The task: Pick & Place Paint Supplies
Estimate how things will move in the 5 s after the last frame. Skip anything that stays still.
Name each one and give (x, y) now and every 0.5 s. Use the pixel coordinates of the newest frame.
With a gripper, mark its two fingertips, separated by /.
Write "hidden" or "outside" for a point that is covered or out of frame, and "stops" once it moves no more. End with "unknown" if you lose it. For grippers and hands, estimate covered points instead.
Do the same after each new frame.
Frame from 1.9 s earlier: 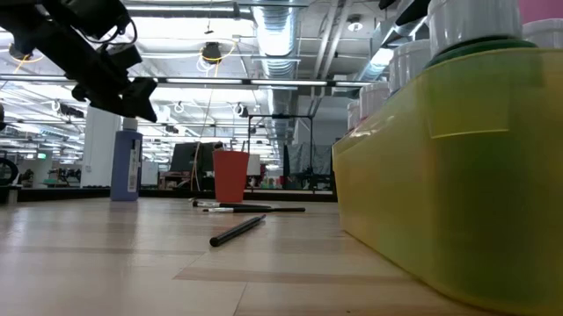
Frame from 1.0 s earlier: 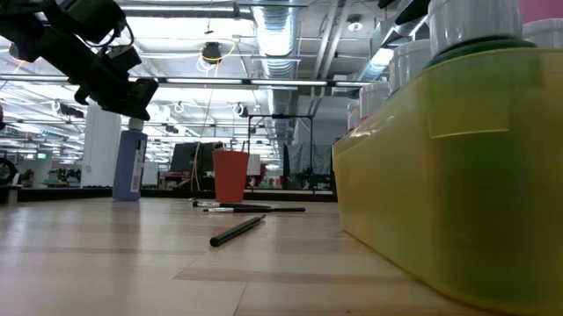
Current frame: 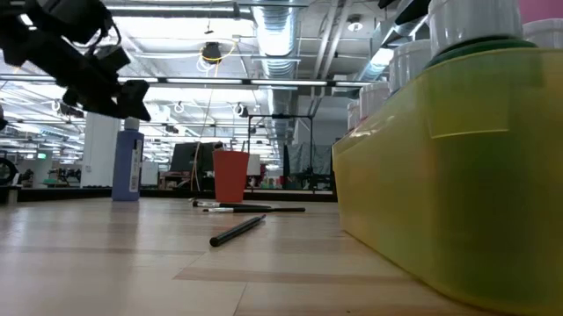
purple paint bottle: (128, 162) (130, 162) (139, 158) (189, 111) (239, 57) (257, 43) (260, 47) (266, 51) (275, 50) (285, 46) (287, 49)
robot's left gripper: (130, 117)/(151, 118) (132, 126)/(145, 127) (145, 127)/(151, 127) (189, 64)/(191, 59) (240, 22)/(240, 13) (254, 6)/outside (257, 12)/(257, 3) (261, 20)/(262, 12) (265, 12)/(266, 4) (277, 7)/outside (282, 16)/(283, 6)
robot's right gripper: (377, 13)/(392, 27) (377, 13)/(392, 27) (377, 13)/(392, 27) (362, 22)/(378, 36) (290, 26)/(303, 45) (272, 18)/(284, 38) (268, 21)/(280, 42) (265, 23)/(280, 47) (267, 31)/(282, 53) (273, 41)/(285, 60) (274, 44)/(284, 60)

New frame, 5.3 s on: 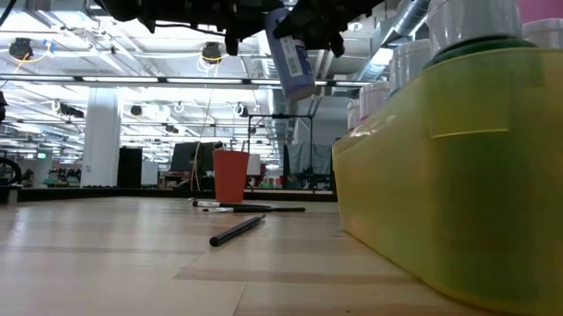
purple paint bottle: (289, 51) (318, 9) hidden hidden hidden hidden hidden hidden (560, 39) (560, 44) (559, 51)
robot's left gripper: (282, 16)/(283, 4) outside outside outside outside outside stops
robot's right gripper: (276, 46)/(282, 57) outside/(311, 3) outside outside outside outside outside outside outside outside outside

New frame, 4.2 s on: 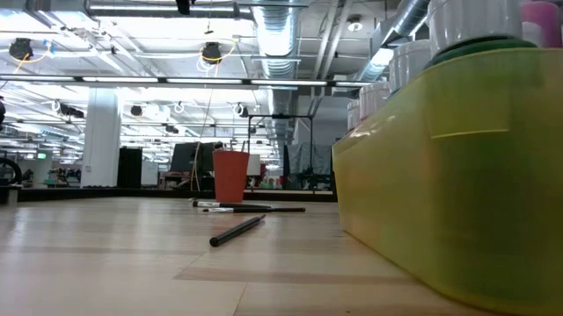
purple paint bottle: (560, 39) (559, 47) (558, 54) hidden hidden hidden hidden hidden hidden hidden hidden
robot's right gripper: outside outside outside outside outside outside outside outside outside/(561, 55) outside/(555, 64) outside

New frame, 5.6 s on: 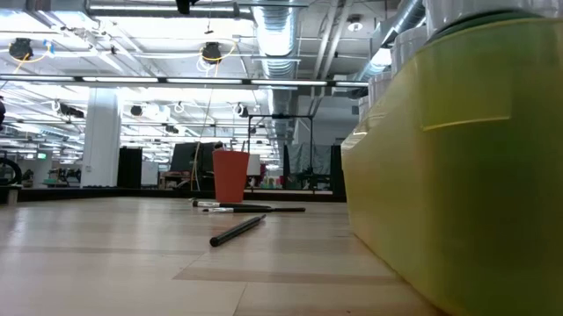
yellow plastic bin of paint bottles: (473, 170) (473, 170) (473, 170) (473, 170) (473, 170) (471, 170) (471, 170) (471, 169) (472, 168) (468, 167) (463, 166)

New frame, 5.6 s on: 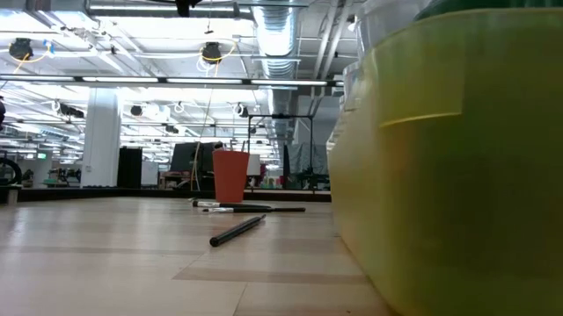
yellow plastic bin of paint bottles: (457, 165) (454, 162) (454, 162) (454, 162) (451, 161) (440, 159) (428, 157) (423, 156) (436, 158) stops
robot's right gripper: outside outside outside outside (561, 187)/outside (544, 220)/outside (560, 229)/outside outside (551, 155)/outside outside (539, 155)/(549, 168)

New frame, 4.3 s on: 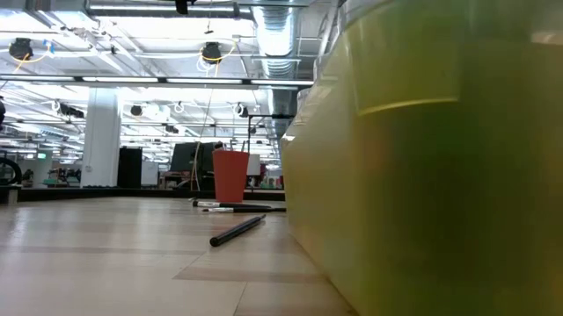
purple paint bottle: hidden hidden hidden hidden hidden hidden hidden hidden hidden (378, 19) (364, 21)
yellow plastic bin of paint bottles: (439, 159) (439, 159) (439, 159) (442, 161) (447, 162) (451, 162) stops
robot's right gripper: outside (546, 151)/(561, 166) (546, 189)/(550, 195) outside/(561, 204) outside outside outside (495, 93)/(504, 104) (419, 53)/(431, 66) (375, 46)/(386, 60) (330, 27)/(341, 41)

